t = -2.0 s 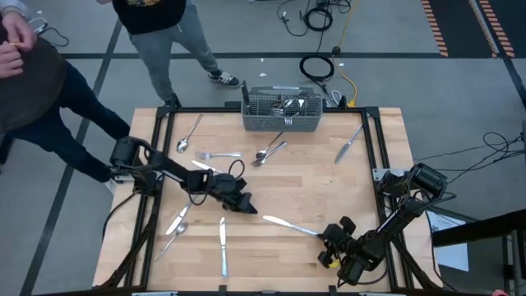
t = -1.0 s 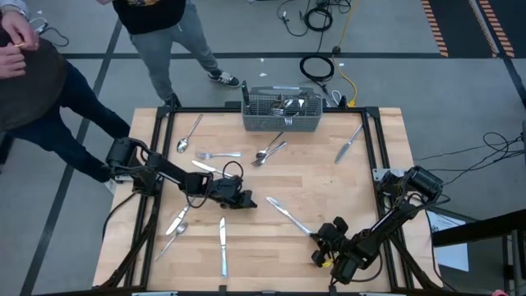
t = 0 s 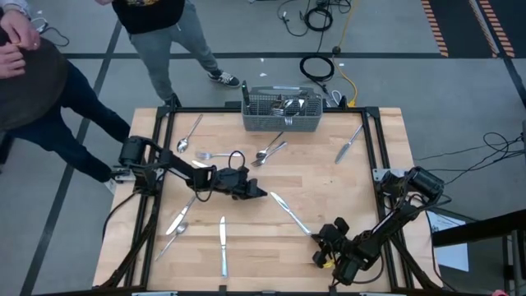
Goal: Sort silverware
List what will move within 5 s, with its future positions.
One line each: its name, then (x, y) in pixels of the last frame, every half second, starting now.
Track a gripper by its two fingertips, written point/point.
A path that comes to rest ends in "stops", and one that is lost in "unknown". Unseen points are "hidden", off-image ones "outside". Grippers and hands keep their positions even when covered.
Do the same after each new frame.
robot's right gripper: (314, 239)/(314, 239) (310, 231)/(310, 231) stops

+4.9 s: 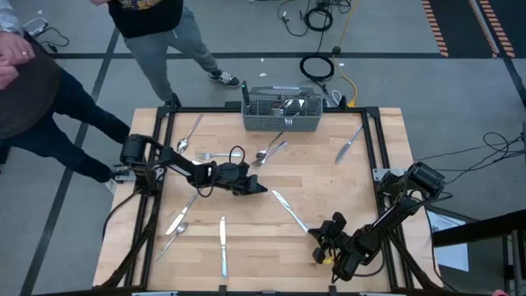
robot's left gripper: (261, 192)/(265, 191) (261, 192)/(265, 191) (261, 192)/(265, 191) (261, 192)/(266, 191) (261, 192)/(265, 191) (262, 190)/(266, 189) (262, 196)/(266, 196) (262, 196)/(266, 197) (261, 196)/(266, 197) (244, 193)/(249, 195) (260, 189)/(265, 190)

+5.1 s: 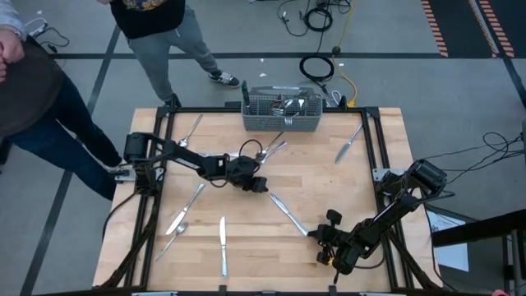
robot's left gripper: (262, 189)/(267, 190) (260, 193)/(265, 194) (261, 193)/(266, 194) (261, 194)/(266, 195) (261, 194)/(266, 196) (261, 196)/(266, 197) (259, 193)/(264, 195) (255, 193)/(260, 195) (255, 197)/(260, 199) (255, 192)/(260, 193) (258, 187)/(262, 188)
robot's right gripper: (312, 234)/(312, 234) (312, 233)/(312, 233) (312, 233)/(312, 233) (311, 231)/(311, 231) (308, 231)/(308, 231) (306, 229)/(306, 229) (305, 229)/(305, 229) (305, 229)/(305, 229) (305, 229)/(305, 229) (306, 231)/(306, 231) (305, 226)/(305, 226)

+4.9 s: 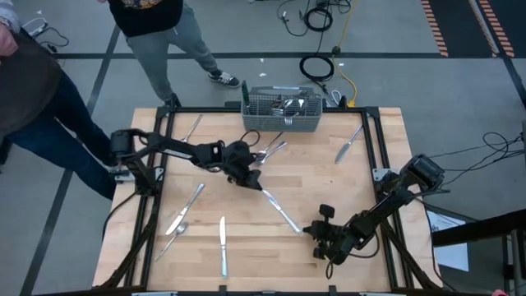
robot's left gripper: (257, 189)/(261, 189) (258, 182)/(261, 182) (256, 181)/(258, 182) (255, 180)/(258, 182) (255, 180)/(258, 182) (253, 178)/(256, 180) (245, 185)/(249, 188) (256, 192)/(260, 194) (261, 195)/(265, 196) (258, 197)/(263, 199) (257, 198)/(262, 199)
robot's right gripper: (305, 227)/(305, 227) (288, 211)/(288, 211) (293, 230)/(293, 230) (298, 231)/(298, 231) (296, 232)/(296, 232) (300, 233)/(300, 233) (306, 234)/(306, 234) (309, 234)/(309, 234) (309, 234)/(309, 234) stops

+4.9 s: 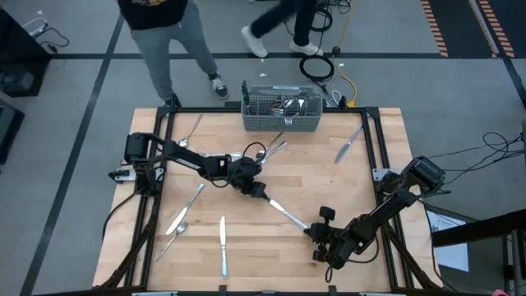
silver table knife: (287, 214) (286, 213) (286, 213) (286, 212) (288, 211) (292, 209) (296, 206) stops
robot's right gripper: (307, 230)/(307, 230) (307, 230)/(307, 230) (306, 229)/(306, 229) (305, 229)/(305, 229) (305, 229)/(305, 229) (298, 222)/(298, 221) (317, 217)/(317, 217) (323, 214)/(323, 214) stops

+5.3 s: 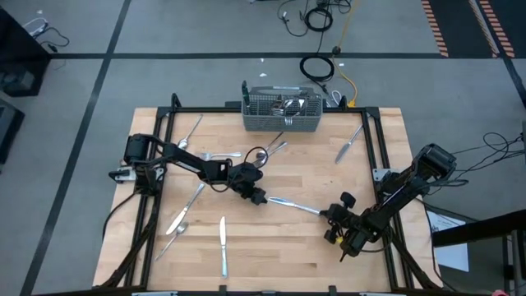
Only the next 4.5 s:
robot's left gripper: (259, 198)/(264, 201) (260, 196)/(266, 197) (261, 196)/(267, 197) (260, 197)/(267, 198) (259, 193)/(266, 194) (259, 189)/(266, 189) (261, 189)/(268, 189) (263, 200)/(269, 200) (264, 192)/(270, 193) (264, 188)/(270, 188)

